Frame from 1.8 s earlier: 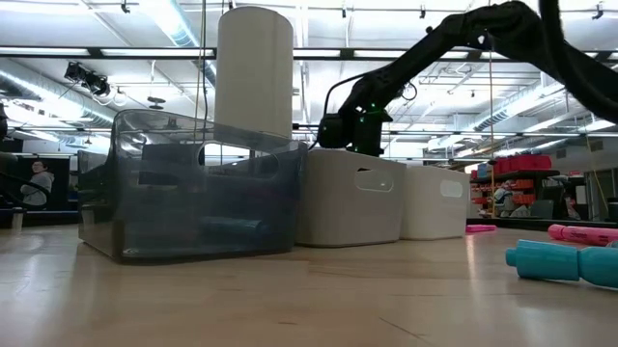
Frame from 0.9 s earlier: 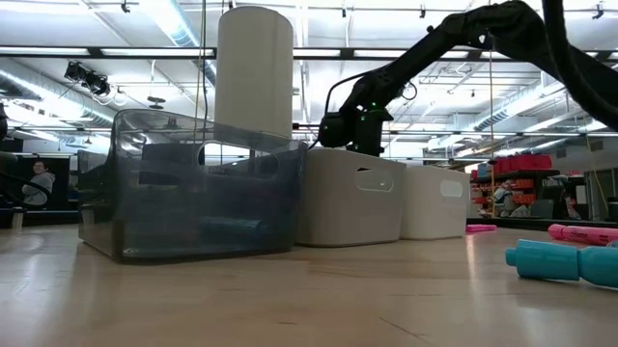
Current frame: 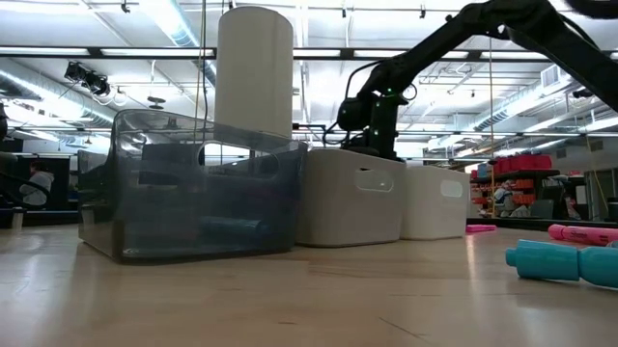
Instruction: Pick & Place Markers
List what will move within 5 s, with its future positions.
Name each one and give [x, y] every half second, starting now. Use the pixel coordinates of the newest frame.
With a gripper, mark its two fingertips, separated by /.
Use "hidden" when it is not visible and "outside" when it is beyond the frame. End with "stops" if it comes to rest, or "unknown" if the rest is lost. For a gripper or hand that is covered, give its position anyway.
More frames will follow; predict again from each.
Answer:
blue marker: hidden hidden hidden hidden hidden hidden [407, 132] [390, 92] [371, 43] hidden hidden
teal Sharpie highlighter: [572, 263] [572, 263] [573, 247] [574, 237] stops
pink highlighter: [585, 234] [585, 234] [584, 233] [587, 232] [596, 231] [606, 231] [611, 230] stops
robot's right gripper: [369, 198]/[377, 198] [359, 210]/[372, 210] [373, 230]/[386, 229] [384, 231]/[388, 230] [397, 214]/[398, 213] [406, 178]/[407, 177] [424, 135]/[425, 135] [404, 109]/[405, 110] [363, 42]/[364, 44] outside outside

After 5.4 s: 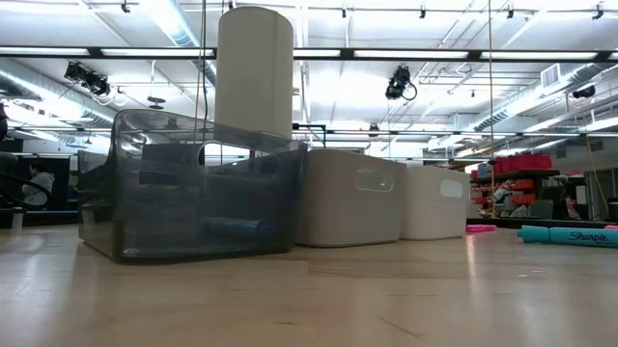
blue marker: hidden hidden hidden hidden hidden hidden [157, 8] [158, 27] [182, 61] [210, 104] [216, 157]
robot's left gripper: outside outside outside outside outside outside [180, 3]/outside [169, 37]/[159, 32] [196, 72]/[184, 69] [214, 109]/[201, 107] [217, 185]/[202, 184]

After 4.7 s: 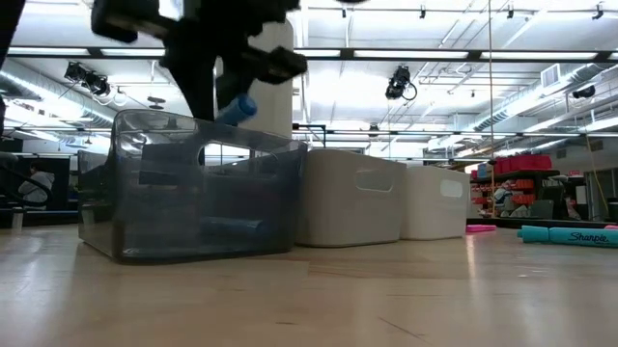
blue marker: [221, 124] [212, 178] [198, 205] [186, 226] stops
robot's left gripper: [224, 136]/[210, 135] [213, 207]/[198, 208] [208, 225]/[178, 228] [214, 223]/[164, 227] [227, 145]/[182, 136] [287, 20]/outside outside outside outside stops
robot's right gripper: outside outside outside outside outside outside outside outside outside outside outside/[494, 1]

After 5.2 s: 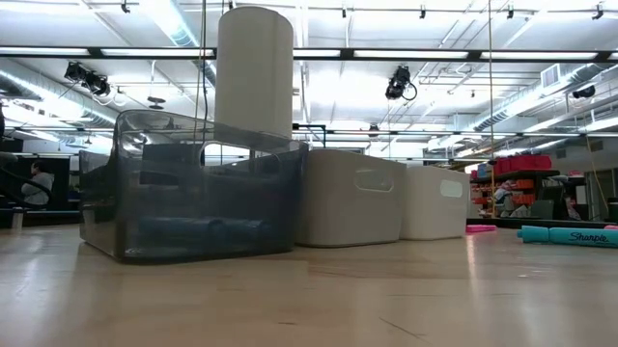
teal Sharpie highlighter: [574, 236] [574, 236] [574, 236] [574, 236] [574, 236] [574, 236] [574, 236] [570, 214] [521, 116] [465, 51] hidden
robot's right gripper: outside [566, 73]/[563, 87] [612, 129]/[604, 139] outside outside outside outside outside [608, 122]/[605, 124] [451, 23]/[451, 28] outside

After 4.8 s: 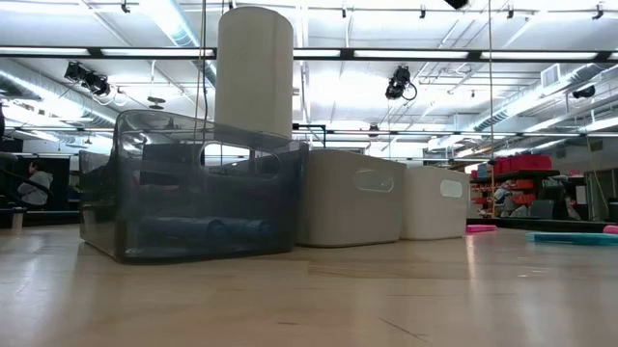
teal Sharpie highlighter: hidden hidden hidden hidden hidden hidden hidden hidden [161, 2] [154, 17] [163, 49]
robot's left gripper: outside outside outside outside outside outside outside outside outside [175, 26]/[162, 20] [168, 71]/[151, 67]

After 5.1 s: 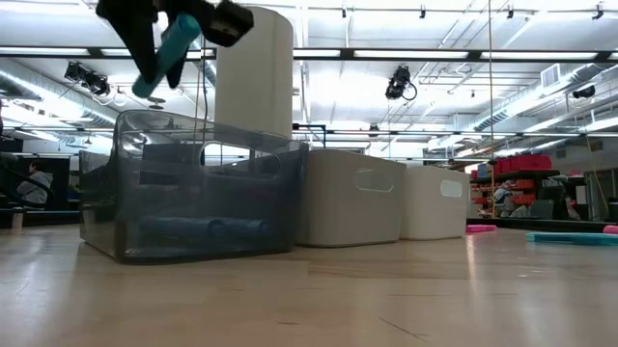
teal Sharpie highlighter: [166, 56] [161, 97] [156, 138] [153, 176] [147, 220] [142, 232] stops
robot's left gripper: [170, 83]/[154, 80] [178, 127]/[161, 124] [176, 167]/[158, 166] [150, 211]/[131, 210] [150, 222]/[116, 222] [180, 202]/[128, 202] [245, 110]/[220, 90] outside outside outside outside
robot's right gripper: outside outside outside outside outside outside outside outside outside outside [436, 44]/[463, 58]

